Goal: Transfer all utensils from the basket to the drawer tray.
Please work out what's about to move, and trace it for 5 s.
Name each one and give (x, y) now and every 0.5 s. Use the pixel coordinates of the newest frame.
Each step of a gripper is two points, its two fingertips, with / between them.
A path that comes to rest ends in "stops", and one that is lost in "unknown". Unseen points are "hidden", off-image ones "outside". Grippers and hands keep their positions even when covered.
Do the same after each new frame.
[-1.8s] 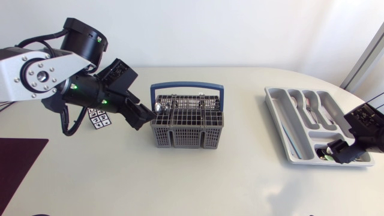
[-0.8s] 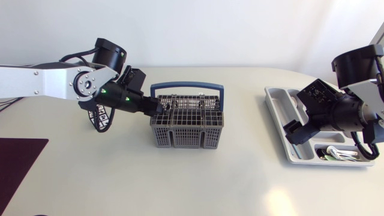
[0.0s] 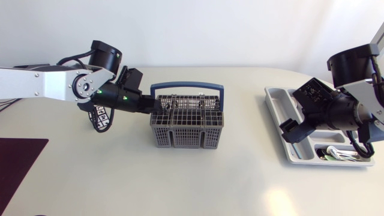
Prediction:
metal spoon: (161, 115) (155, 94) (171, 91) (213, 130) (222, 135) (224, 137) (230, 145) (313, 125) (333, 140) (341, 149) (340, 154)
robot's left gripper: (162, 108)/(163, 108) (154, 78)/(154, 78) (172, 81)/(173, 81) (222, 122)/(222, 122) (228, 125)/(229, 125) (228, 126)/(229, 127) (216, 93)/(226, 101) (171, 80)/(184, 92) (161, 99)/(173, 113) (158, 103)/(170, 117) (146, 108)/(158, 124)
robot's right gripper: (280, 128)/(303, 112) (277, 128)/(299, 111) (259, 130)/(279, 110) (226, 151)/(235, 126) (219, 149)/(222, 136) (216, 146)/(217, 145) (224, 153)/(224, 152) (305, 132)/(305, 132) (342, 144)/(342, 144) (346, 152)/(356, 141) (314, 137)/(331, 118)

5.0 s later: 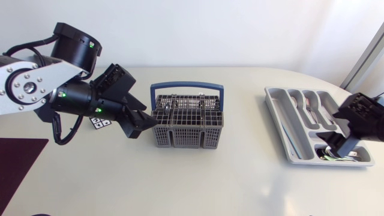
metal spoon: (169, 116) (169, 116) (169, 116) (169, 116) hidden hidden hidden (169, 112) (179, 91) (246, 107) (310, 132)
robot's left gripper: (146, 108)/(158, 124) (135, 110)/(149, 127) (143, 111)/(156, 128) (145, 113)/(158, 129) (147, 114)/(159, 130) (147, 115)/(159, 130) (149, 116)/(161, 132) stops
robot's right gripper: (314, 137)/(331, 118) (224, 120)/(243, 103) (177, 115)/(193, 105) (164, 111)/(176, 107) (164, 111)/(172, 109) (164, 110)/(165, 109) (164, 110)/(164, 110) (162, 108)/(162, 108) (168, 86)/(168, 86) (233, 85)/(233, 85) (332, 137)/(332, 137)

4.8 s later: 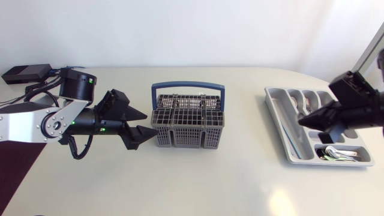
metal spoon: (302, 127) (321, 140) (341, 154) stops
robot's left gripper: (148, 116)/(160, 133) (150, 116)/(162, 134) (144, 114)/(157, 131) (131, 109)/(145, 122) (138, 114)/(151, 126) (140, 114)/(153, 127) (140, 114)/(154, 127) (114, 96)/(131, 109) (91, 95)/(114, 109) (69, 98)/(99, 110) (43, 109)/(79, 115)
robot's right gripper: (297, 124)/(297, 124) (342, 150)/(342, 150) (348, 157)/(359, 143) (285, 136)/(301, 117) (228, 125)/(243, 112) (221, 124)/(237, 111) (222, 123)/(238, 111) (239, 116)/(259, 103) (281, 112)/(306, 102) (308, 110)/(342, 102) (314, 123)/(351, 117)

